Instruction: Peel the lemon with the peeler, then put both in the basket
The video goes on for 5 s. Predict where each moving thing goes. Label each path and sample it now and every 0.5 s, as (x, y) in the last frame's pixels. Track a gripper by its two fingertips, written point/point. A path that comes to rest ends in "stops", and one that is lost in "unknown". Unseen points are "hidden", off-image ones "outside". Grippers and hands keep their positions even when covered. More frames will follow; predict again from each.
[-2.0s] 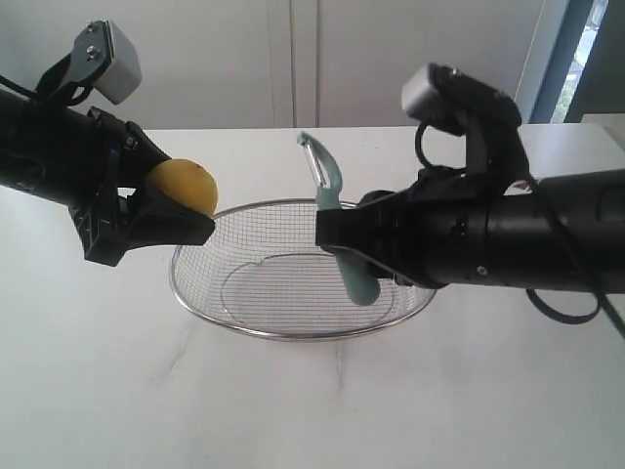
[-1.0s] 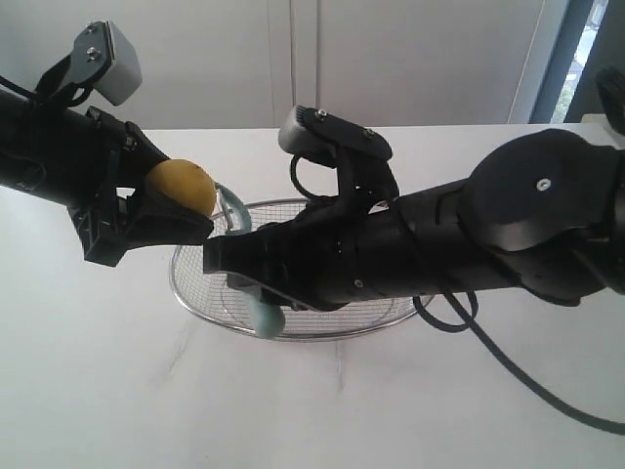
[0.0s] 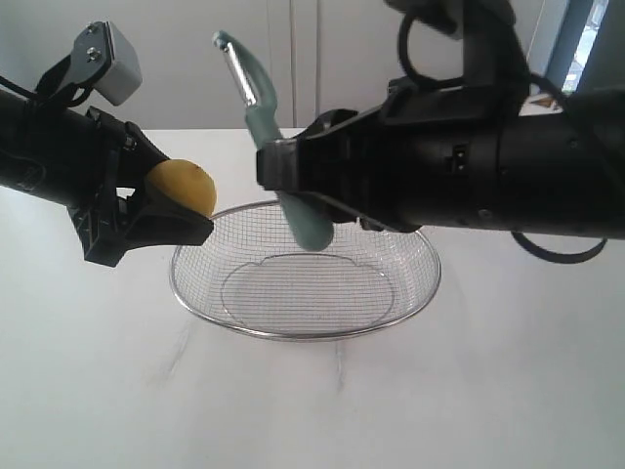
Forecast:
teal peeler: (276, 144) (394, 130) (397, 212) (359, 252) (292, 264) (239, 267) (239, 237) (247, 214) (277, 167) (343, 168) (379, 219)
robot's right gripper: (258, 168)/(289, 169) (375, 151)/(402, 153) (406, 227)/(431, 229) (337, 268)/(359, 274) (255, 300)/(278, 303) (219, 290)/(243, 292) (222, 256)/(247, 259) (223, 241)/(248, 244) (231, 197)/(258, 200) (360, 186)/(384, 182) (376, 241)/(395, 234)

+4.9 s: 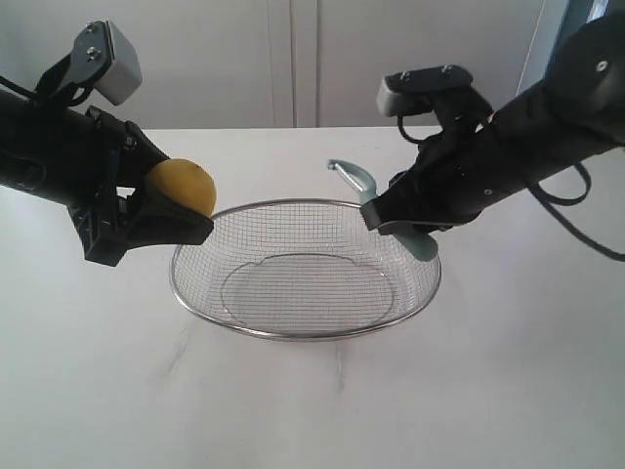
yellow lemon: (181, 191) (180, 189) (180, 189) (182, 187) (184, 185) (189, 185) (218, 188) (240, 199) (238, 237) (243, 258) (252, 263)
teal peeler: (384, 209) (358, 257) (349, 270) (334, 275) (320, 281) stops
robot's left gripper: (190, 191)/(210, 233) (190, 188)/(210, 230) (190, 189)/(210, 231) (190, 190)/(210, 232) (193, 187)/(213, 228) (200, 188)/(219, 226) (212, 211)/(236, 238) (240, 204)/(274, 232) (231, 236)/(264, 267) (236, 256)/(268, 286) (235, 258)/(275, 291)
robot's right gripper: (377, 228)/(398, 221) (353, 274)/(372, 267) (342, 286)/(361, 279) (336, 290)/(365, 277) (346, 225)/(368, 211) (491, 184)/(492, 183) (528, 148)/(529, 148) stops

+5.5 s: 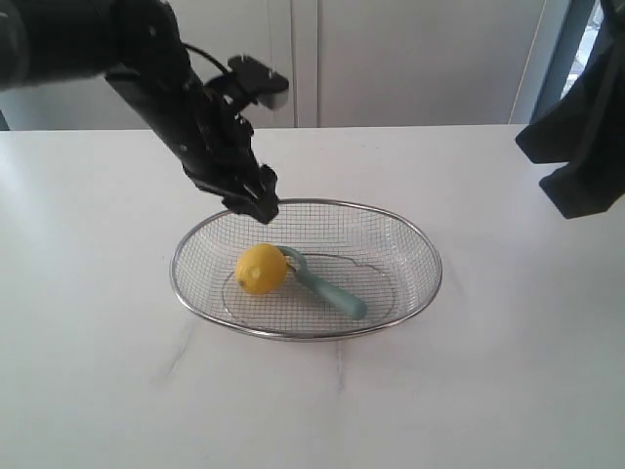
robot's left gripper: (238, 192)/(279, 221) (215, 92)/(219, 94) (208, 76)/(211, 78) (209, 77)/(212, 79) outside outside outside outside outside outside outside

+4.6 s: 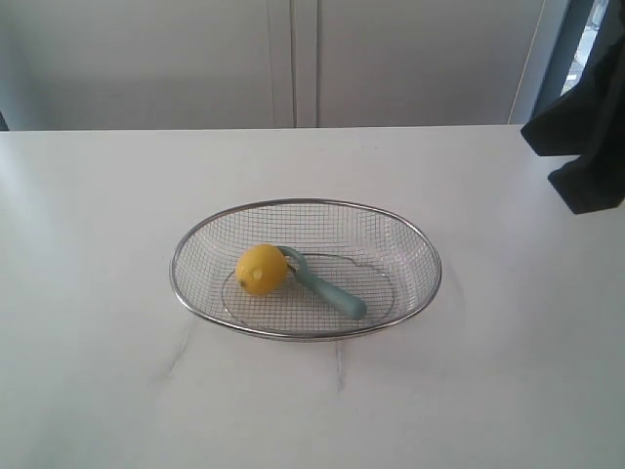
robot's right gripper: (537, 139)/(537, 139) (537, 139)/(537, 139) (537, 139)/(537, 139) (537, 139)/(537, 139) (618, 87)/(618, 87) outside outside outside outside outside outside

